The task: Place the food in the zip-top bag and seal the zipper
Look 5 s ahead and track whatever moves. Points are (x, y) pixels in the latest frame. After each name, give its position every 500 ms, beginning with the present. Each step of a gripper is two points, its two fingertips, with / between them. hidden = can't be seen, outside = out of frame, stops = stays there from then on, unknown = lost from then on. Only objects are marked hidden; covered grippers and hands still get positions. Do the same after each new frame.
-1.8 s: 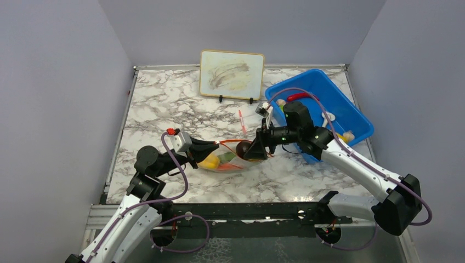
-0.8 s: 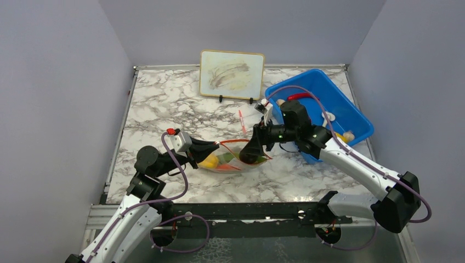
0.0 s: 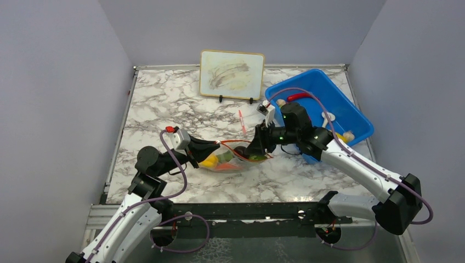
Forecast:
dark round fruit: (241, 153) (229, 156) (222, 156) (222, 156) (222, 157) stops
red chili pepper: hidden hidden (302, 112) (302, 112) hidden (301, 111) (301, 111) (301, 111) (302, 111) (307, 108) (312, 105)
robot's right gripper: (245, 152)/(249, 148) (233, 159)/(238, 155) (230, 157)/(236, 153) (245, 126)/(254, 120) (288, 94)/(301, 94) (302, 97)/(314, 99) (295, 100)/(308, 98) (295, 111)/(307, 107) (296, 113)/(306, 109) (301, 115)/(306, 113) (313, 97)/(317, 95)

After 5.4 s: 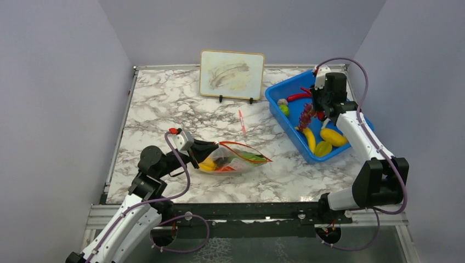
red chili pepper: (316, 102) (317, 113) (318, 117) (317, 117) (317, 116) (317, 100) (279, 120) (261, 136) (257, 137) (248, 143) (235, 150)
green leafy vegetable: (249, 157) (249, 157) (249, 157) (249, 157) (249, 157) (249, 156) (241, 147) (239, 145) (243, 147) (243, 150) (241, 152)
robot's right gripper: (315, 102)/(320, 101) (309, 114)/(316, 113) (310, 112)/(317, 110) (316, 116)/(323, 115) (315, 117)/(319, 117) (316, 98)/(320, 98) (273, 115)/(276, 112) (260, 138)/(261, 134) (262, 136)/(263, 131) (252, 146)/(252, 141) (239, 144)/(238, 139)

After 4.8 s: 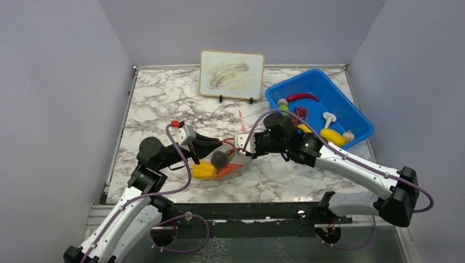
red chili pepper: (240, 147) (228, 155) (230, 161) (234, 158) (237, 156) stops
robot's right gripper: (245, 146)/(244, 141) (234, 148)/(233, 143) (232, 154)/(229, 144) (242, 138)/(245, 127) (269, 105)/(277, 99) (299, 102)/(312, 99) (294, 104)/(308, 101) (313, 105)/(326, 104) (324, 116)/(334, 117) (326, 117)/(335, 118) (327, 119)/(332, 120)

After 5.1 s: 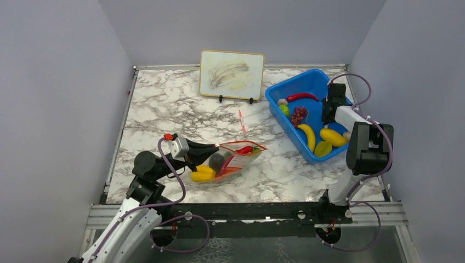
white mushroom: (328, 120) (323, 109) (301, 100) (259, 120) (244, 138) (237, 148) (230, 153) (223, 156) (219, 160) (217, 166) (217, 168)
robot's right gripper: (327, 119)/(331, 120) (327, 106)/(331, 106) (306, 97)/(309, 97) (265, 126)/(266, 123) (252, 141)/(253, 137) (246, 152)/(245, 147) (240, 149)/(239, 145) (231, 156)/(230, 152) (226, 162)/(225, 154) (232, 155)/(232, 145) (248, 133)/(254, 125)

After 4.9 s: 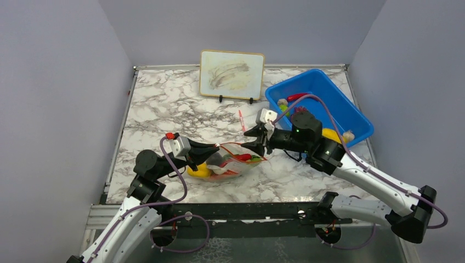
yellow mango: (333, 137) hidden (333, 137) (333, 137) (334, 137) (339, 135) (338, 132) (338, 132) (337, 131) (336, 129) (335, 122)
robot's right gripper: (241, 144)/(244, 134) (268, 118)/(277, 115) (305, 109)/(319, 115) (316, 119)/(327, 128) (325, 125)/(335, 135) (326, 122)/(334, 131) (330, 118)/(339, 128) (337, 116)/(349, 126) (333, 123)/(346, 132) (335, 123)/(344, 129) (336, 113)/(346, 119)

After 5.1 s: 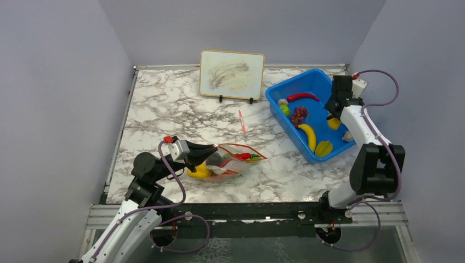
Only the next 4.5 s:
yellow mango: (335, 119) (314, 107) (287, 119) (260, 138) (246, 152) (243, 151) (242, 154) (231, 155) (223, 160) (221, 163)
robot's right gripper: (334, 109)/(345, 115) (310, 99)/(323, 101) (278, 115)/(286, 108) (261, 143)/(262, 130) (247, 156)/(245, 143) (244, 154)/(242, 141) (242, 158)/(240, 146) (231, 159)/(230, 147) (225, 166)/(225, 151) (232, 158)/(236, 140)

